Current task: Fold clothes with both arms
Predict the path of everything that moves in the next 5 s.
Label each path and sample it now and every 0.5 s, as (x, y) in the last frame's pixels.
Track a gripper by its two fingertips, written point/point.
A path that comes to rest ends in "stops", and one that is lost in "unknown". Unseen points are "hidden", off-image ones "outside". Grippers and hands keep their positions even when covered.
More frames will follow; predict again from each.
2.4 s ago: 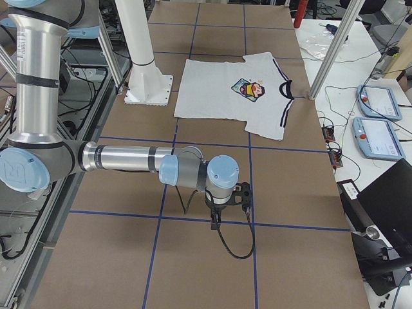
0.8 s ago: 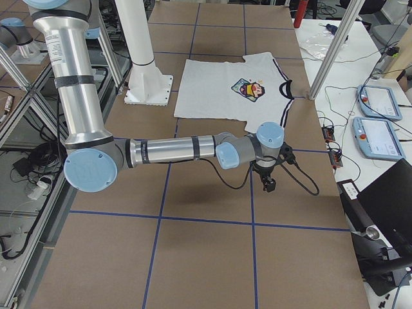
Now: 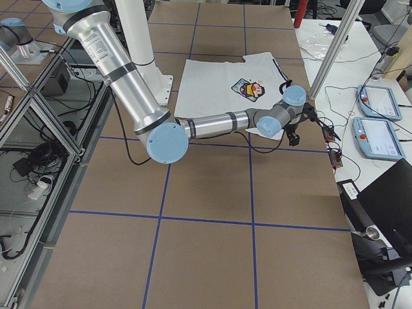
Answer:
robot's right gripper: (281, 131)/(290, 146) (284, 124)/(292, 138) (279, 125)/(285, 137) (278, 128)/(284, 140) (278, 131)/(283, 142) (278, 134)/(282, 141) (281, 131)/(281, 132) (279, 112)/(279, 112) (278, 95)/(278, 95) (273, 97)/(274, 97) (271, 91)/(274, 98)

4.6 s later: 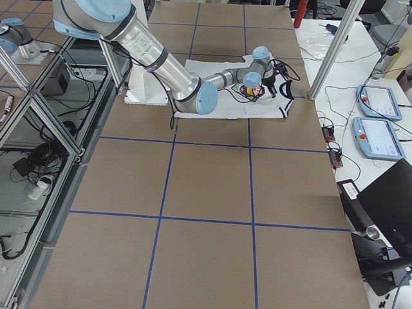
robot's left gripper: outside/(256, 1) outside/(259, 2) (264, 14)/(262, 18) (273, 31)/(274, 36) (273, 43)/(274, 49) (270, 48)/(271, 54) (269, 49)/(270, 55) (269, 50)/(270, 55) (268, 51)/(269, 56) stops
robot's right gripper: (273, 97)/(273, 97) (271, 88)/(274, 97) (268, 80)/(269, 92) (262, 80)/(261, 93) (256, 81)/(256, 94) stops

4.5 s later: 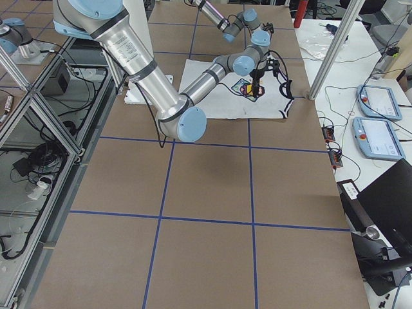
robot's left gripper: (268, 52)/(269, 56) (268, 54)/(269, 55) (270, 53)/(270, 53) (270, 59)/(270, 59) (270, 74)/(270, 74) (272, 76)/(272, 76) (272, 73)/(273, 76) (260, 60)/(262, 65) (244, 48)/(245, 52) (231, 40)/(230, 43) (229, 39)/(228, 42)
robot's right gripper: (254, 84)/(254, 96) (254, 84)/(254, 96) (254, 84)/(255, 96) (254, 84)/(254, 96) (254, 84)/(255, 97) (254, 85)/(255, 98) (254, 86)/(254, 98) (249, 89)/(249, 102) (227, 96)/(226, 109) (199, 96)/(197, 109) (184, 103)/(181, 114)

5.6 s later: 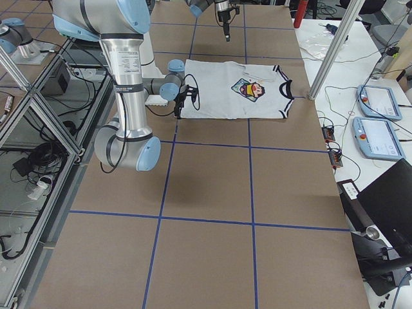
robot's left gripper: (229, 39)/(228, 42) (229, 39)/(228, 42) (229, 39)/(228, 42) (229, 39)/(228, 42) (229, 39)/(228, 42) (229, 39)/(228, 42) (227, 38)/(227, 42) (212, 43)/(212, 47) (195, 55)/(197, 60) (191, 57)/(193, 63) (189, 57)/(191, 64)
robot's right gripper: (182, 108)/(179, 119) (179, 108)/(176, 118) (177, 109)/(175, 118) (177, 110)/(175, 119) (177, 112)/(175, 118) (177, 114)/(176, 116) (177, 112)/(177, 112) (178, 106)/(178, 107) stops

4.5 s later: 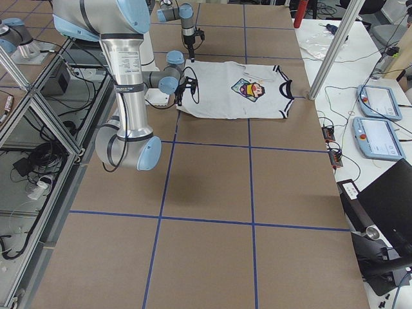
white printed T-shirt: (234, 89) (234, 89) (234, 89) (234, 89) (233, 89) (233, 89) (230, 89) (224, 90) (219, 91) (219, 92) (223, 92)
robot's left gripper: (191, 57)/(193, 63) (189, 57)/(191, 64) (188, 58)/(189, 64) (188, 59)/(189, 64) (188, 61)/(189, 64) (188, 63)/(188, 63) (188, 61)/(188, 61) (184, 56)/(184, 56) (171, 50)/(171, 50) (172, 46)/(172, 46) (191, 46)/(191, 46)
robot's right gripper: (180, 105)/(180, 105) (180, 105)/(180, 106) (180, 105)/(180, 106) (180, 105)/(180, 106) (180, 105)/(180, 106) (180, 105)/(180, 105) (178, 102)/(178, 103) (170, 99)/(170, 99) (160, 92)/(160, 93) (173, 94)/(173, 94) (201, 101)/(201, 102)

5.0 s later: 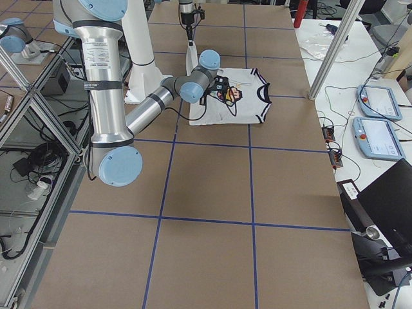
white printed T-shirt: (223, 92) (227, 92) (232, 92) (235, 91) (238, 91) (239, 91) (240, 92) stops
robot's left gripper: (193, 46)/(193, 46) (211, 48)/(211, 48) (228, 45)/(228, 46) (236, 47)/(236, 47) (244, 50)/(245, 50) (249, 53)/(250, 53) (254, 54)/(254, 54) (256, 55)/(256, 55) (256, 56)/(256, 57) (254, 52)/(257, 57) (254, 51)/(257, 55)
robot's right gripper: (203, 102)/(203, 102) (220, 103)/(220, 103) (230, 101)/(230, 101) (243, 101)/(243, 101) (256, 106)/(256, 106) (263, 108)/(263, 108) (265, 108)/(265, 109) (265, 107)/(265, 107) (264, 105)/(263, 109) (261, 97)/(259, 111) (239, 96)/(237, 110)

